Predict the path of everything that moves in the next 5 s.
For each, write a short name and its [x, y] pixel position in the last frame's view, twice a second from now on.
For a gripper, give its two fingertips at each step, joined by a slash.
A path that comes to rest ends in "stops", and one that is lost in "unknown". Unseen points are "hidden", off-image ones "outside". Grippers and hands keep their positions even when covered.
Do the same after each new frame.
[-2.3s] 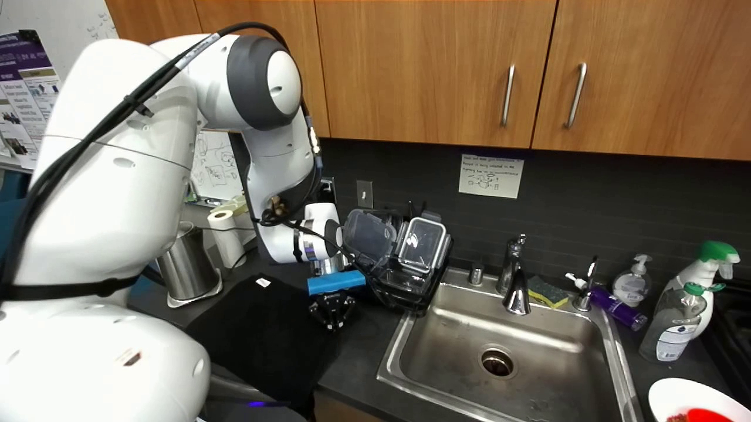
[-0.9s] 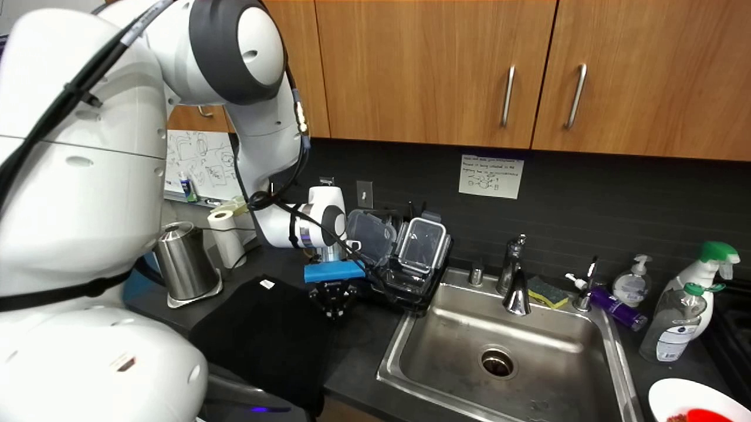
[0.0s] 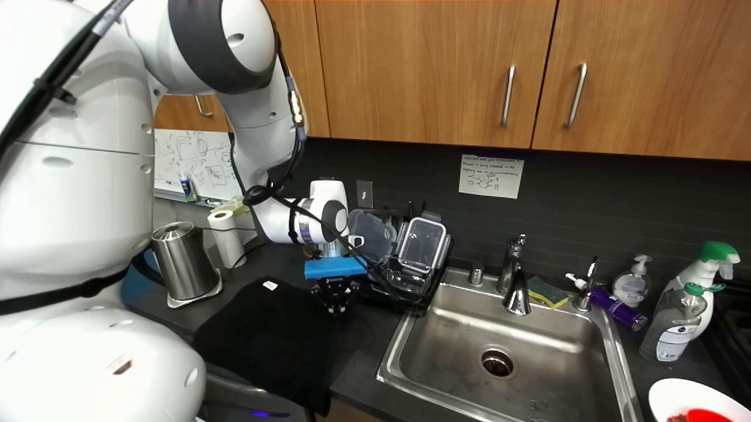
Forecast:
gripper: [339, 320]/[338, 320] [339, 318]/[337, 318] [338, 315]/[337, 315] [339, 313]/[337, 313] [339, 311]/[337, 312] [337, 310]/[336, 310] [336, 304]/[334, 304] [335, 301]/[333, 301] [330, 294]/[328, 294] [320, 284]/[318, 284] [311, 278]/[309, 278]

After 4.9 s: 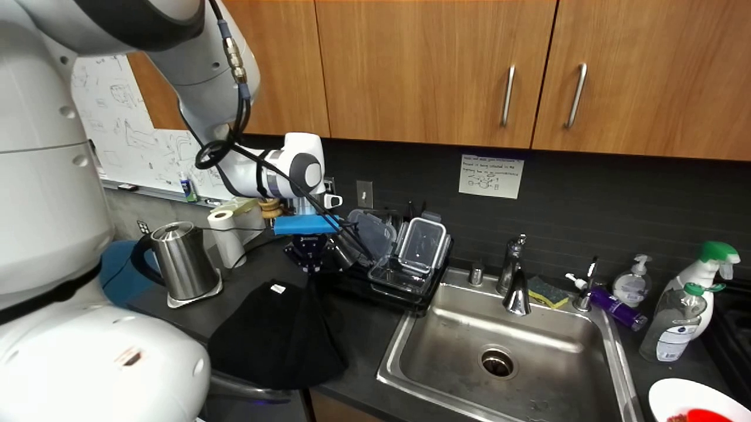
black towel: [280, 335] [280, 333] [279, 329] [278, 328] [276, 327] stops
gripper: [314, 280]/[312, 280] [302, 273]/[300, 273] [298, 267]/[296, 268] [296, 265]/[294, 265] [291, 266]/[289, 266] [284, 264]/[282, 264] [278, 264]/[276, 265] [273, 267]/[272, 268] [275, 273]/[274, 274] [272, 279]/[270, 279] [268, 284]/[267, 285]

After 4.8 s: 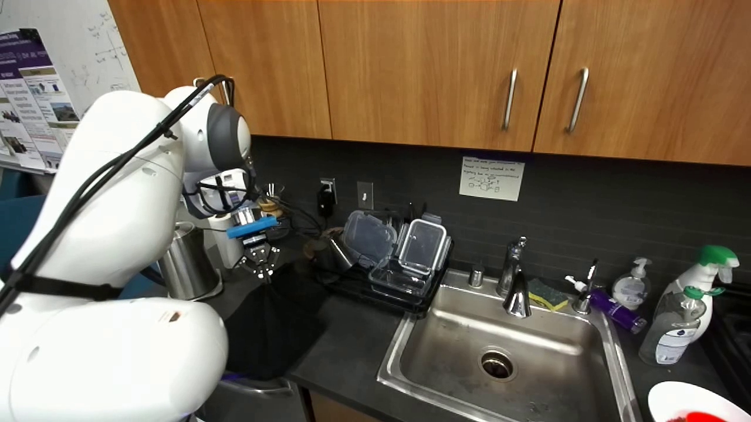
gripper: [270, 283]/[269, 283] [266, 288]/[264, 289] [266, 294]/[265, 295] [271, 295]/[270, 296] [276, 299]/[275, 300] [286, 297]/[273, 304] [295, 291]/[271, 305] [294, 291]/[270, 305] [294, 291]/[270, 305] [291, 283]/[266, 298] [281, 295]/[255, 309]

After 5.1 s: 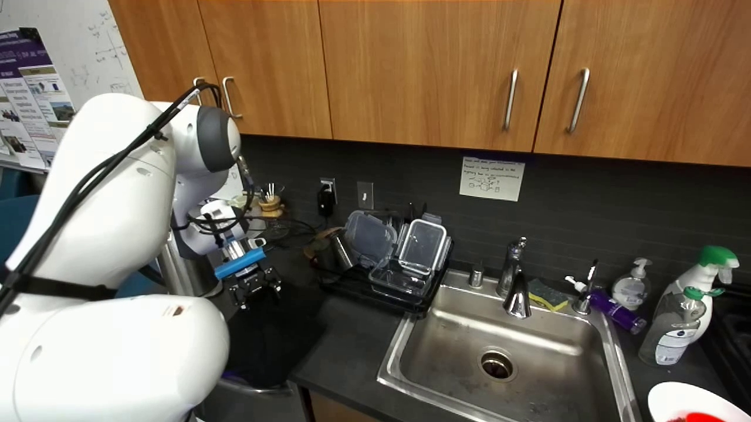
gripper: [280, 298]/[253, 312] [275, 306]/[249, 319] [275, 306]/[249, 319] [277, 301]/[249, 313] [281, 288]/[254, 302] [257, 278]/[231, 295] [249, 293]/[223, 308] [246, 326]/[218, 338] [246, 329]/[219, 341] [246, 329]/[219, 340] [246, 330]/[221, 334]

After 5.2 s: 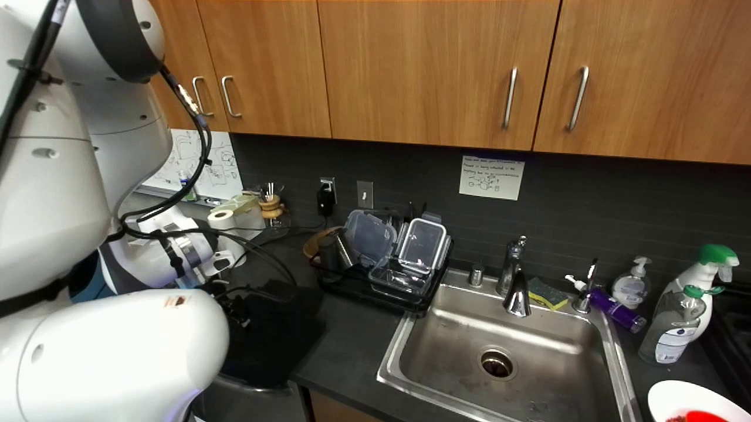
gripper: [249, 332]/[223, 334] [252, 332]/[226, 334] [259, 327]/[234, 328] [271, 331]/[247, 327] [288, 336]/[264, 329] [301, 331]/[276, 323] [301, 328]/[274, 322] [301, 328]/[274, 322] [311, 330]/[284, 324] [322, 338]/[295, 333] [324, 338]/[298, 335]

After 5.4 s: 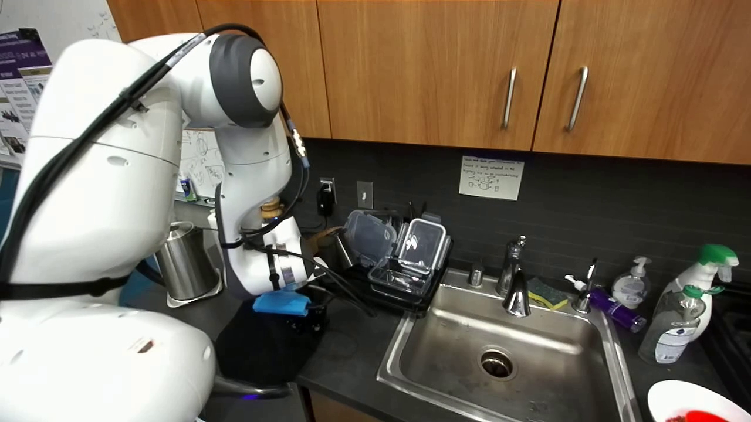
black towel: [271, 334] [270, 335] [269, 335] [267, 335] [262, 336] [258, 336] [254, 336] stops
gripper: [317, 334]/[302, 333] [311, 332]/[310, 332] [310, 332]/[309, 332] [295, 336]/[294, 336] [291, 331]/[290, 332] [284, 328]/[283, 328] [270, 321]/[269, 321] [270, 322]/[269, 323] [274, 322]/[267, 327] stops

